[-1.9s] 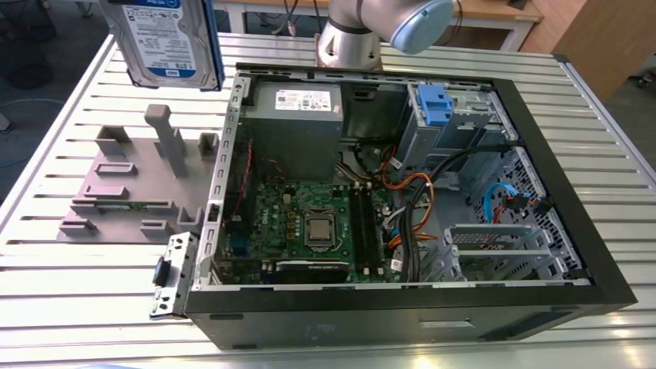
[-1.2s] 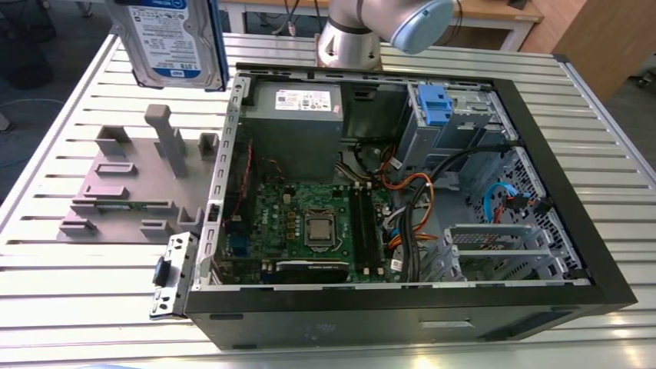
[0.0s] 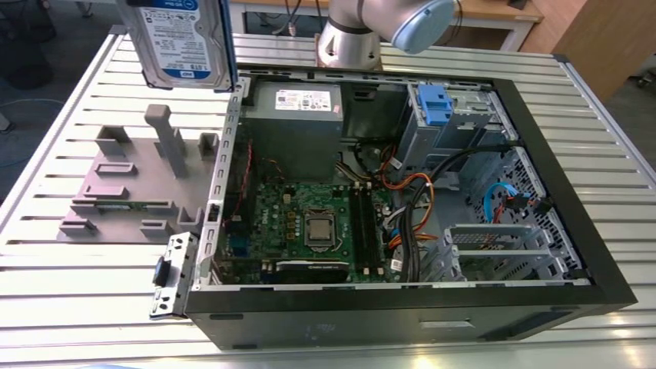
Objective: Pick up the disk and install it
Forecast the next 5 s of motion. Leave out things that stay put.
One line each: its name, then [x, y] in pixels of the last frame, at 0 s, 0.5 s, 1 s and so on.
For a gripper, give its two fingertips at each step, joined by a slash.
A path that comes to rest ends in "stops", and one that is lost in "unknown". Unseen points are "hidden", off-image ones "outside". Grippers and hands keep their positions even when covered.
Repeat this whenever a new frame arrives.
hard disk in blue caddy: [180, 34] [184, 34] [187, 34] [189, 34] [192, 35] [195, 35] [197, 35] [200, 35] [202, 35] stops
robot gripper: [140, 6]/[145, 0] [144, 6]/[148, 0] [148, 6]/[152, 0] [150, 7]/[154, 1] [154, 7]/[158, 1] [157, 7]/[161, 1] [160, 7]/[165, 1] [163, 8]/[167, 2] [166, 8]/[170, 2] stops

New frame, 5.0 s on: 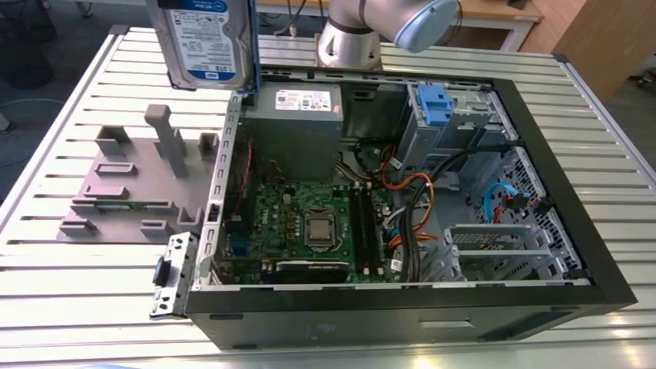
hard disk in blue caddy: [206, 35] [209, 35] [212, 36] [214, 36] [216, 36] [217, 36] [219, 36] [221, 36] [223, 36] stops
robot gripper: [170, 8]/[174, 2] [173, 8]/[177, 2] [176, 9]/[180, 3] [178, 9]/[182, 3] [181, 9]/[185, 3] [183, 9]/[188, 3] [186, 9]/[190, 3] [188, 9]/[192, 3] [190, 10]/[194, 4] stops

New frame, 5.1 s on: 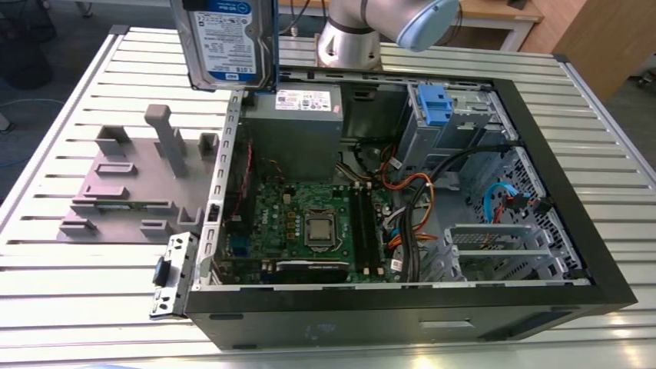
hard disk in blue caddy: [228, 36] [230, 36] [232, 36] [233, 36] [235, 36] [237, 37] [239, 37] [242, 37] stops
robot gripper: [195, 10]/[198, 4] [197, 10]/[200, 4] [199, 10]/[202, 4] [202, 10]/[205, 4] [204, 11]/[207, 4] [206, 11]/[209, 5] [209, 11]/[212, 5] [211, 11]/[214, 5] [213, 11]/[216, 5] stops

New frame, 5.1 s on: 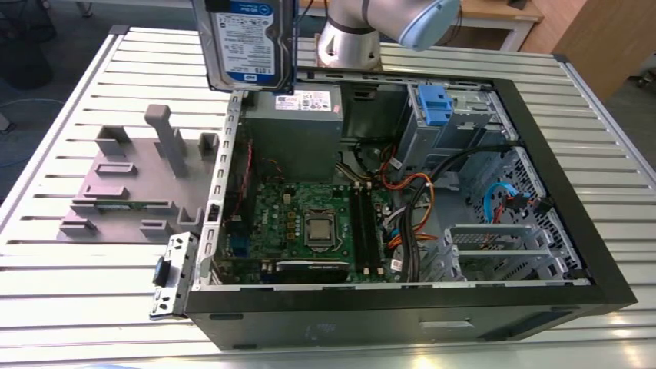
hard disk in blue caddy: [247, 37] [248, 37] [250, 37] [252, 37] [253, 37] [255, 38] [256, 38] stops
robot gripper: [217, 11]/[220, 5] [220, 11]/[223, 5] [221, 12]/[224, 6] [222, 12]/[225, 6] [224, 12]/[227, 6] [225, 12]/[228, 6] [227, 12]/[230, 6] [229, 12]/[232, 6] stops

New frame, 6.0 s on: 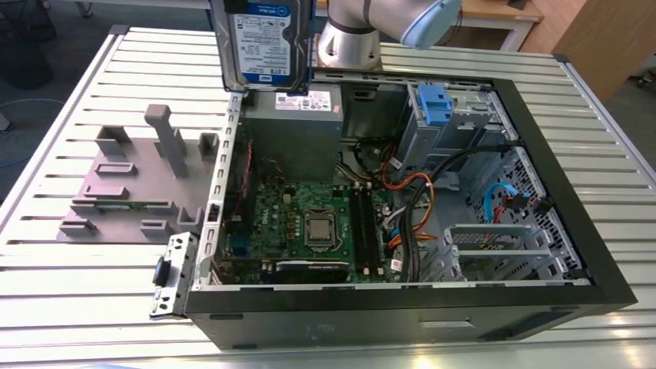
hard disk in blue caddy: [263, 38] [265, 38] [265, 38] [267, 38] [268, 38] [270, 38] [272, 38] [274, 38] stops
robot gripper: [236, 13]/[239, 7] [237, 13]/[240, 7] [239, 13]/[242, 7] [240, 13]/[243, 7] [242, 13]/[245, 7] [244, 14]/[247, 8] [246, 14]/[249, 8] [249, 14]/[251, 8] stops

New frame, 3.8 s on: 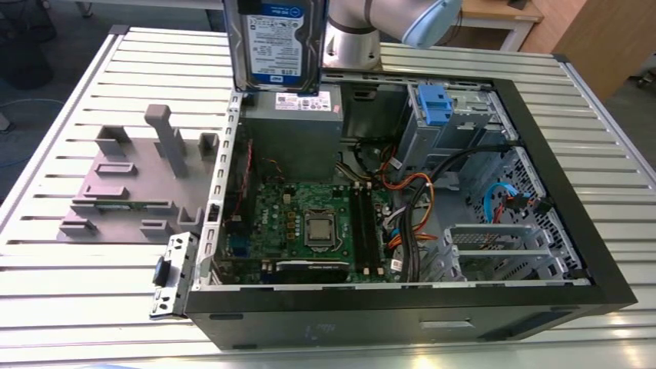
hard disk in blue caddy: [276, 38] [277, 38] [278, 39] [281, 41] [286, 45] [286, 48] [286, 51] [287, 54] [287, 57] stops
robot gripper: [250, 14]/[252, 8] [251, 14]/[253, 8] [253, 14]/[255, 8] [256, 17]/[258, 11] [260, 22]/[262, 14] [260, 25]/[262, 18] [260, 29]/[262, 21] [260, 32]/[262, 24] [260, 36]/[262, 28] stops

